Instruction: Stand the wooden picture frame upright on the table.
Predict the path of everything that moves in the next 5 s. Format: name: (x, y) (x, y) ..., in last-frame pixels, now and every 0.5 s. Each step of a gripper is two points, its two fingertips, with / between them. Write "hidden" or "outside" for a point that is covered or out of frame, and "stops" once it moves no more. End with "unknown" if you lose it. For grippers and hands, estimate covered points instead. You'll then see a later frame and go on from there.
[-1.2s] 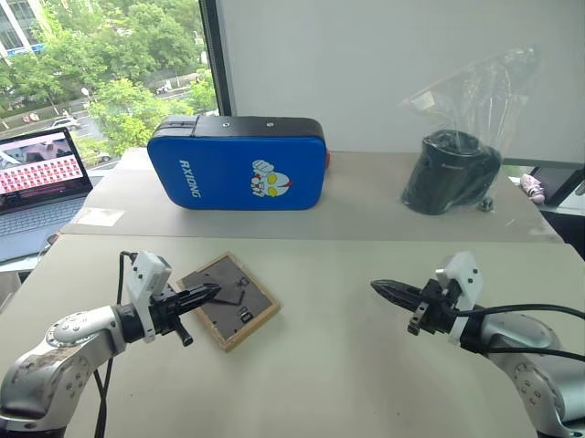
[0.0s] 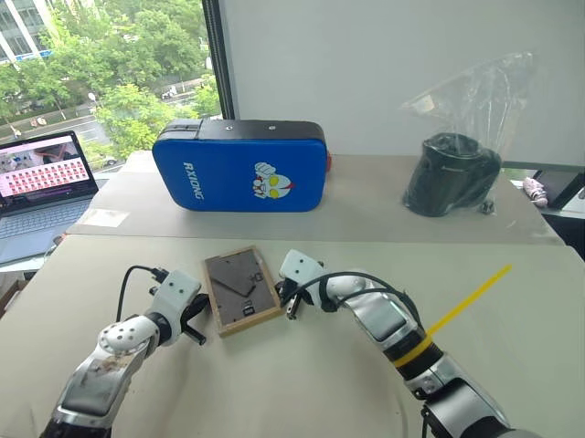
wooden picture frame: (242, 290) (268, 286) (275, 288) (282, 290) (284, 289) (286, 287) (288, 287) (289, 290) (289, 294) stops
left gripper: (211, 296)/(211, 300) (236, 281)/(235, 289) (236, 275)/(235, 294) (240, 271)/(239, 304) (256, 275)/(253, 305) (268, 281)/(264, 303) (270, 291)/(266, 304) (269, 296)/(267, 309) (269, 300)/(266, 312) stops
right gripper: (275, 287)/(276, 290) (303, 294)/(304, 297) (317, 296)/(318, 300) (328, 298)/(329, 302) (322, 301)/(323, 305) (319, 303)/(320, 307) (309, 285)/(310, 289) (278, 261)/(280, 264) (268, 278)/(269, 281) (272, 274)/(274, 278) (273, 289)/(276, 296)

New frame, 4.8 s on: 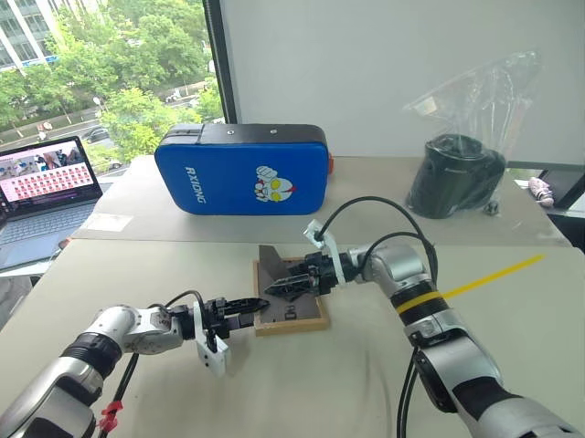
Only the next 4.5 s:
wooden picture frame: (292, 296) (292, 296) (292, 296) (292, 296) (292, 296) (295, 278) (313, 247) (329, 240) (324, 260) (321, 276)
left gripper: (270, 303)/(267, 316) (270, 303)/(267, 316) (270, 303)/(268, 316) (271, 303)/(268, 316) (271, 303)/(269, 316) (253, 284)/(257, 303) (228, 275)/(244, 304) (226, 296)/(245, 325) (224, 294)/(245, 324) (208, 287)/(235, 311)
right gripper: (264, 290)/(267, 293) (291, 285)/(294, 301) (318, 280)/(321, 309) (328, 282)/(334, 321) (305, 296)/(313, 324) (306, 281)/(312, 301) (329, 242)/(327, 255) (357, 220)/(349, 226) (371, 220)/(361, 231) (399, 223)/(383, 237)

